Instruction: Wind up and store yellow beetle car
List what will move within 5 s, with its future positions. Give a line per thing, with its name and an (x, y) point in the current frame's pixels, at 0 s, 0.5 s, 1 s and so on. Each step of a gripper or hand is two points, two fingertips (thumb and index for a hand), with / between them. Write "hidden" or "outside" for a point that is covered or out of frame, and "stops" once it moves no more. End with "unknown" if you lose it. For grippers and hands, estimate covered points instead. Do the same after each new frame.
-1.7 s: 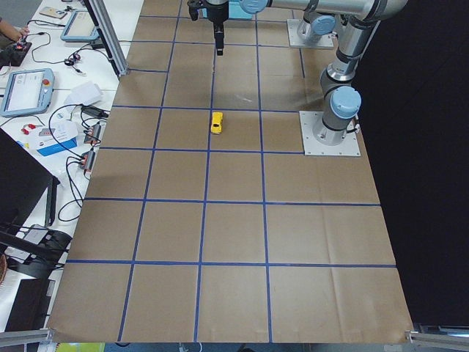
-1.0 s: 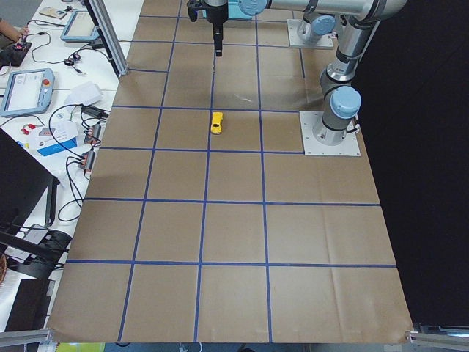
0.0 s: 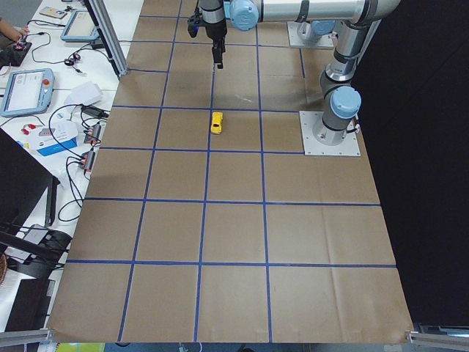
robot's left gripper: (221, 70)/(224, 56) (217, 84)/(225, 70) (217, 96)/(230, 84) (212, 102)/(229, 94) (206, 105)/(224, 103) (208, 117)/(227, 116) (209, 119)/(227, 118) (208, 119)/(225, 118) (209, 119)/(225, 118) (212, 120)/(220, 119) (212, 111)/(220, 110)

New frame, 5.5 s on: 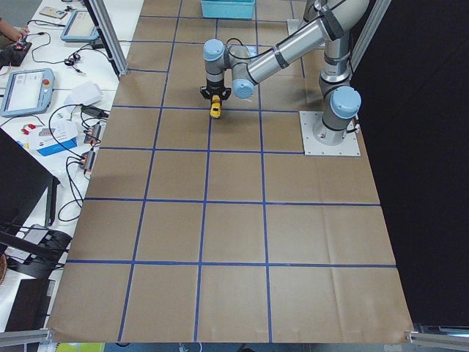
yellow beetle toy car: (215, 107) (215, 109) (215, 111) (215, 113) (215, 115) (216, 117) (216, 119) (216, 121) (216, 124) stops
human hand: (26, 30)/(28, 34) (26, 30)/(28, 34) (26, 30)/(28, 34) (26, 30)/(28, 34) (26, 30)/(28, 34) (26, 30)/(28, 34) (26, 30)/(28, 34) (26, 30)/(28, 34) (26, 30)/(28, 34) (29, 26)/(31, 29) (31, 21)/(34, 24)
robot's left gripper: (214, 103)/(221, 103) (213, 106)/(221, 106) (213, 107)/(221, 107) (212, 108)/(221, 108) (212, 111)/(220, 111) (213, 113)/(221, 113) (213, 115)/(221, 115) (213, 117)/(221, 117) (213, 121)/(221, 121) (213, 125)/(222, 124) (214, 125)/(222, 125)

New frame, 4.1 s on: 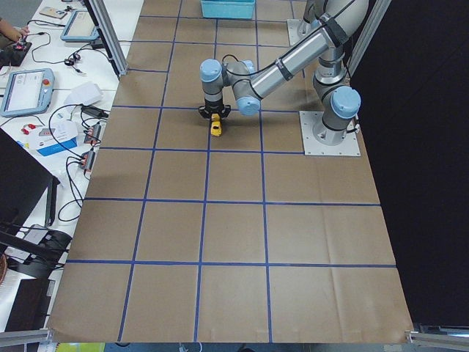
yellow beetle toy car: (216, 125) (216, 126) (217, 128) (217, 130) (217, 131) (217, 133) (217, 135) (217, 137) (217, 139) (218, 142) (218, 144)
human hand: (26, 30)/(28, 34) (29, 25)/(31, 28) (31, 20)/(35, 23) (32, 17)/(36, 19) (30, 16)/(33, 18) (27, 15)/(31, 17) outside outside outside outside outside
robot's left gripper: (213, 122)/(221, 122) (214, 125)/(222, 125) (214, 125)/(222, 125) (214, 125)/(222, 125) (214, 128)/(222, 128) (214, 129)/(222, 129) (214, 130)/(222, 129) (214, 134)/(222, 133) (214, 135)/(222, 135) (214, 135)/(223, 135) (215, 140)/(224, 139)

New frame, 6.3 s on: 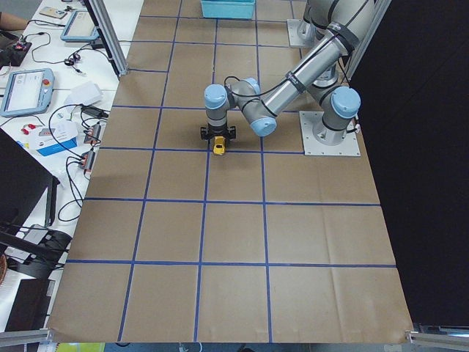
yellow beetle toy car: (219, 144) (221, 123) (222, 102) (224, 81) (224, 59) (225, 39) (225, 34) (226, 30) (226, 26) (226, 26) (224, 24)
robot's left gripper: (212, 142)/(227, 142) (210, 141)/(229, 141) (209, 139)/(229, 138) (208, 117)/(228, 114) (210, 85)/(228, 77) (218, 58)/(232, 48) (229, 58)/(235, 45) (232, 61)/(236, 46) stops
robot's right gripper: outside outside outside outside outside outside (241, 6)/(229, 1) (241, 7)/(227, 4) (239, 13)/(224, 11) (234, 19)/(220, 18) (235, 23)/(221, 23)

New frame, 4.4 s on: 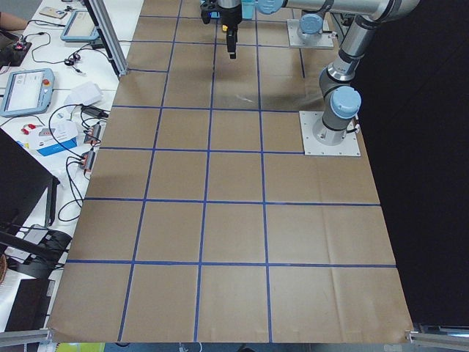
robot's right gripper: (235, 18)/(221, 16) (235, 22)/(221, 22) (234, 23)/(223, 24) (227, 20)/(219, 20) outside outside outside outside (238, 1)/outside (239, 2)/outside outside

